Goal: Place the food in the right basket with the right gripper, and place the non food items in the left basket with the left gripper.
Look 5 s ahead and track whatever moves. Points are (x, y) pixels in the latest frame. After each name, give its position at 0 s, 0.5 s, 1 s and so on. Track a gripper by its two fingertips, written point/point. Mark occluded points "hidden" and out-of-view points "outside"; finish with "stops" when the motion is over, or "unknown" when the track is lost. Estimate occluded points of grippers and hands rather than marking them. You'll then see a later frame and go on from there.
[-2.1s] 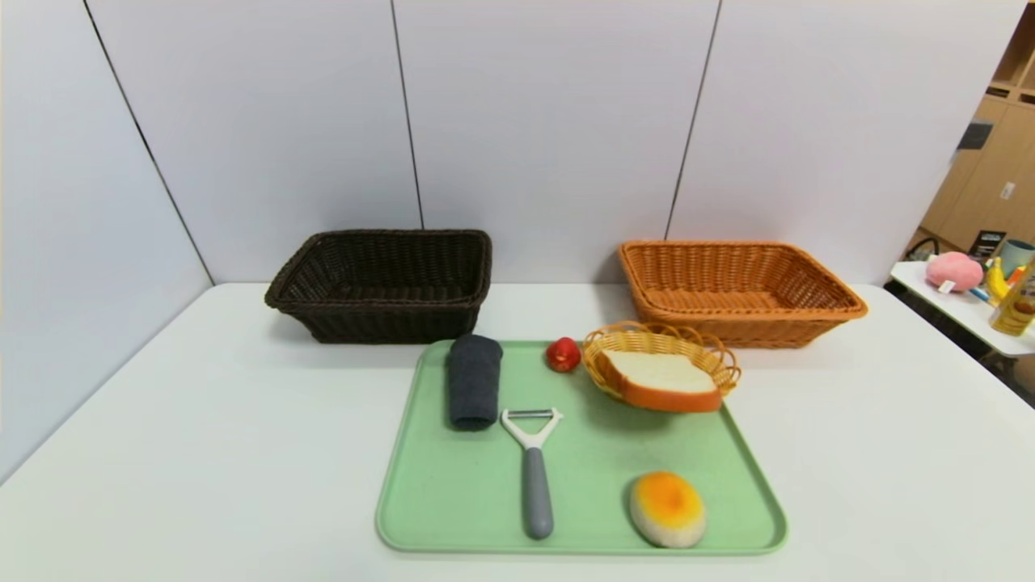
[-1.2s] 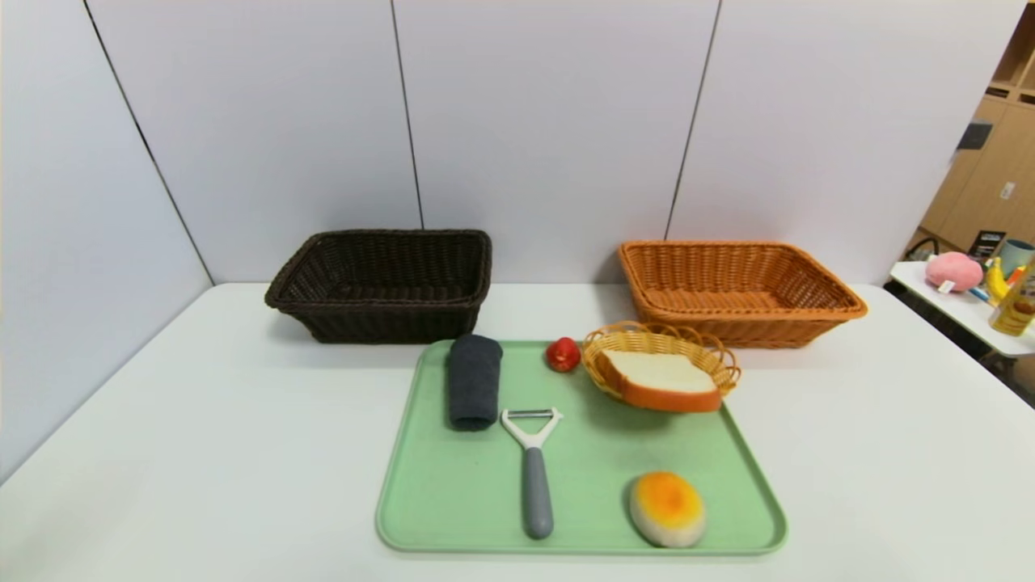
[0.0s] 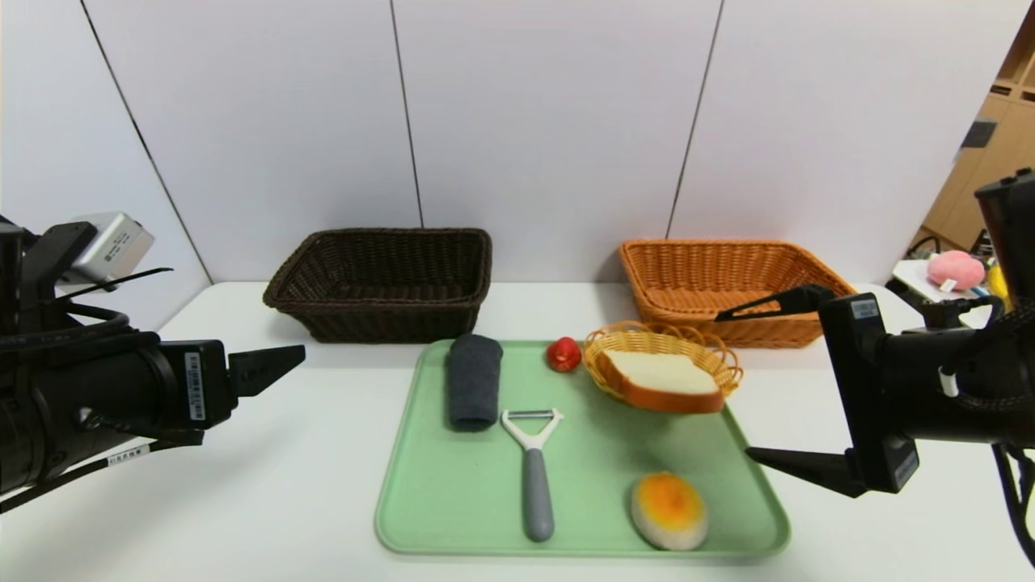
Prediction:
slice of bread: (661, 382) (661, 382) (661, 382) (661, 382) (661, 382) (663, 370) (704, 298) (789, 223) (796, 235) (762, 263) (740, 278)
robot's left gripper: (203, 354)/(298, 351) (207, 358)/(302, 356) (211, 369)/(305, 367) (211, 369)/(306, 368) (210, 369)/(305, 367) (213, 357)/(307, 354) (215, 360)/(308, 356) (219, 363)/(312, 360) (223, 366)/(315, 363) (232, 369)/(324, 367) (240, 369)/(330, 366)
robot's right gripper: (722, 326)/(749, 446) (719, 338)/(723, 447) (699, 332)/(696, 430) (681, 339)/(681, 432) (670, 366)/(671, 406) (672, 376)/(672, 381) (717, 321)/(716, 328) (858, 195)/(857, 202) (819, 229)/(819, 234) (768, 260)/(768, 264) (754, 245)/(759, 281)

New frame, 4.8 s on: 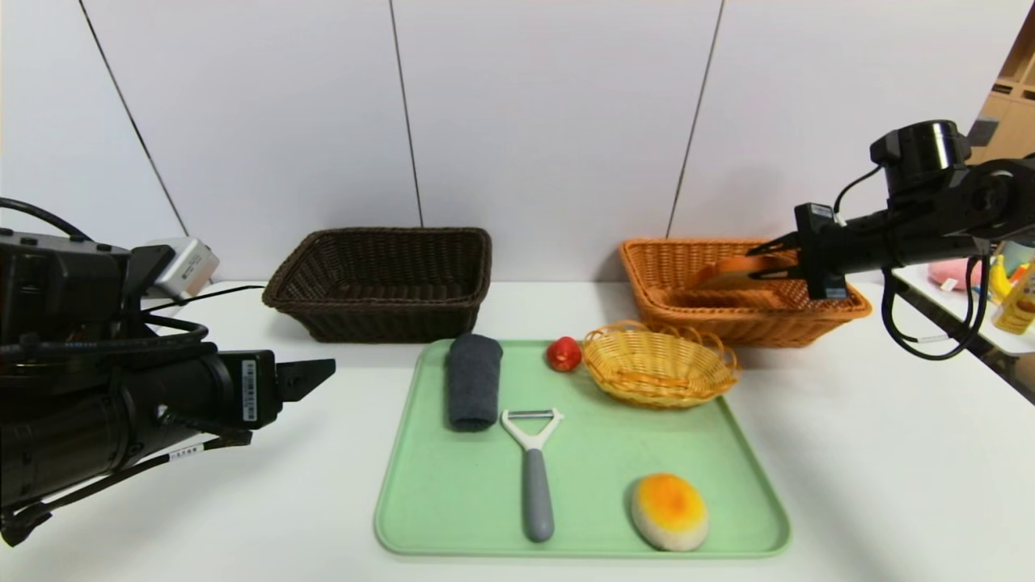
slice of bread: (744, 272) (735, 287) (730, 296) (729, 297) hidden hidden hidden hidden hidden hidden (729, 297)
round golden-topped bun: (668, 509) (668, 509) (668, 509) (668, 509) (668, 509) (668, 509) (668, 509) (669, 512) (670, 513) (647, 427) (668, 254)
robot's left gripper: (239, 367)/(329, 365) (240, 371)/(330, 367) (235, 369)/(326, 364) (225, 375)/(317, 371) (200, 383)/(295, 378) (185, 391)/(282, 386) (179, 398)/(276, 394) (176, 404)/(273, 401) (176, 408)/(273, 405) (177, 416)/(274, 414) (178, 418)/(275, 417)
robot's right gripper: (754, 255)/(757, 275) (765, 212)/(769, 265) (803, 142)/(823, 237) (763, 460)/(864, 491) (677, 538)/(790, 535) (619, 502)/(722, 499) (611, 504)/(711, 504) (631, 498)/(708, 501) (673, 504)/(676, 505) (661, 450)/(665, 450) (695, 200)/(697, 201)

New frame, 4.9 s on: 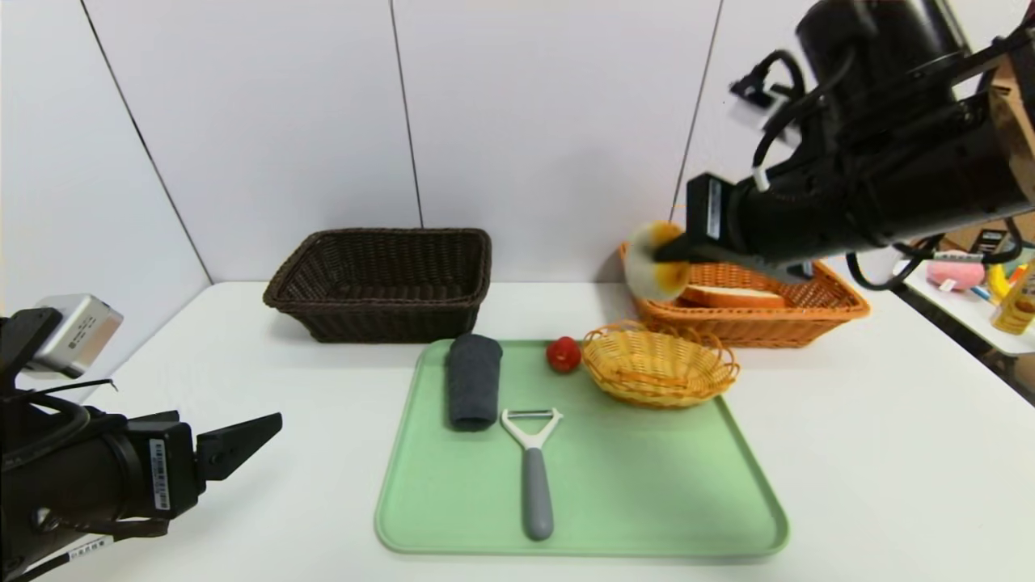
round golden-topped bun: (657, 262) (700, 230) (714, 233) (721, 238) (721, 246) (722, 267) (733, 273) stops
robot's left gripper: (178, 418)/(275, 417) (179, 419)/(276, 418) (181, 426)/(277, 426) (184, 435)/(280, 436) (186, 436)/(282, 436) (184, 437)/(280, 437) (175, 353)/(273, 347) (240, 282)/(341, 278) (420, 320)/(513, 327) (449, 382)/(535, 389) (438, 373)/(520, 376)
robot's right gripper: (672, 244)/(675, 245) (722, 210)/(724, 211) (726, 225)/(728, 226) (733, 230)/(735, 230) (726, 238)/(749, 239) (718, 239)/(768, 241) (735, 212)/(804, 223) (831, 292)/(920, 337) (919, 381)/(1016, 427) (931, 400)/(1028, 443) (930, 417)/(1028, 458)

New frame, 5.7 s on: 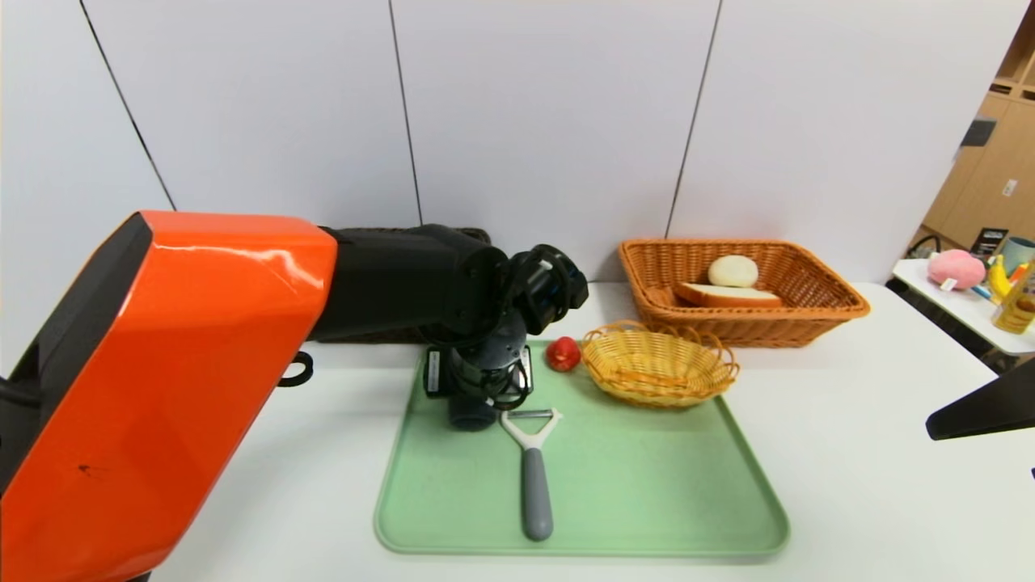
rolled dark gray towel: (474, 382) (476, 378) (505, 318) (397, 196) (369, 231) (357, 245) (356, 255) (364, 273) (370, 288) (370, 288) hidden
robot's left gripper: (444, 384)/(506, 382) (472, 378)/(481, 377) (505, 312)/(516, 309) (388, 190)/(398, 186) (368, 233)/(377, 232) (354, 249)/(362, 249) (347, 253)/(373, 251) (327, 246)/(377, 242) (343, 209)/(411, 206) (427, 326)/(533, 316) (456, 432)/(571, 440)
robot's right gripper: (942, 433)/outside (947, 433)/outside (957, 458)/outside (974, 473)/outside (930, 378)/(1030, 392) (870, 336)/(969, 317) (859, 353)/(956, 331) (859, 363)/(956, 341) (862, 362)/(960, 340) (864, 374)/(968, 361) (863, 405)/(967, 389)

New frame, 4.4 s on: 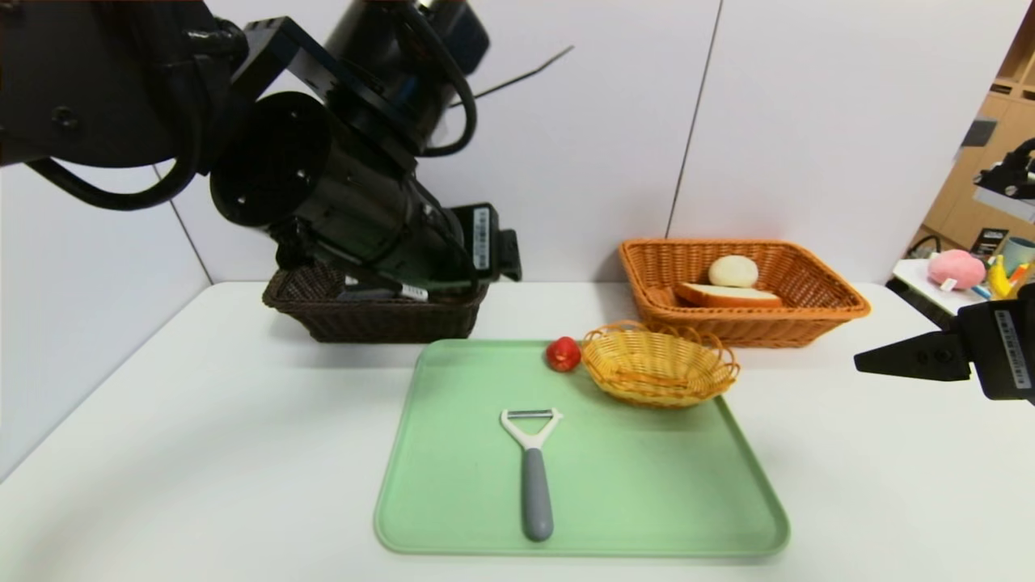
gray-handled peeler: (534, 469) (534, 469) (534, 469) (534, 469) (534, 469) (534, 469) (533, 469) (529, 461) (479, 348) (410, 222) (367, 204)
robot's left gripper: (419, 287)/(517, 277) (444, 424)/(561, 433) (482, 460)/(587, 465) (489, 474)/(586, 475) (493, 486)/(590, 485) (489, 486)/(584, 485) (515, 490)/(559, 490) (528, 485)/(542, 484) (469, 386)/(484, 384) (413, 235)/(425, 228) (368, 229)/(377, 223)
robot's right gripper: (864, 366)/(968, 354) (864, 402)/(968, 387) (860, 412)/(963, 395) (860, 415)/(963, 398) (862, 423)/(965, 405) (868, 430)/(972, 411) (870, 431)/(974, 412) (875, 437)/(979, 417) (888, 447)/(993, 426) (894, 446)/(1000, 425) (901, 446)/(1007, 425)

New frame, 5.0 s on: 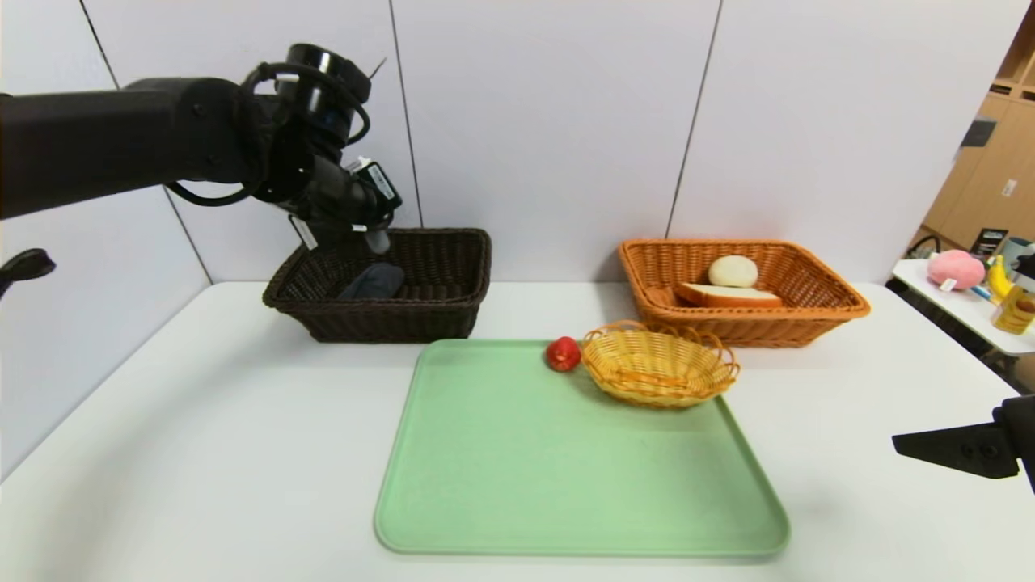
gray-handled peeler: (367, 204) (382, 243) (393, 274) (395, 280) (395, 280) hidden hidden (395, 280) stops
robot's left gripper: (368, 229)/(377, 223) (377, 267)/(388, 260) (363, 275)/(402, 253) (319, 188)/(380, 154) (324, 177)/(399, 148) (310, 200)/(400, 175) (372, 313)/(461, 322) (423, 341)/(500, 366) (471, 341)/(539, 379) (502, 357)/(567, 399) (516, 363)/(580, 404)
robot's right gripper: (901, 446)/(1007, 425) (901, 450)/(1007, 430) (899, 456)/(1005, 434) (899, 465)/(1005, 443) (908, 469)/(1014, 446) (915, 477)/(1020, 453) (861, 403)/(960, 384) (844, 352)/(941, 334) (852, 337)/(951, 326) (862, 337)/(960, 329) (870, 330)/(968, 322)

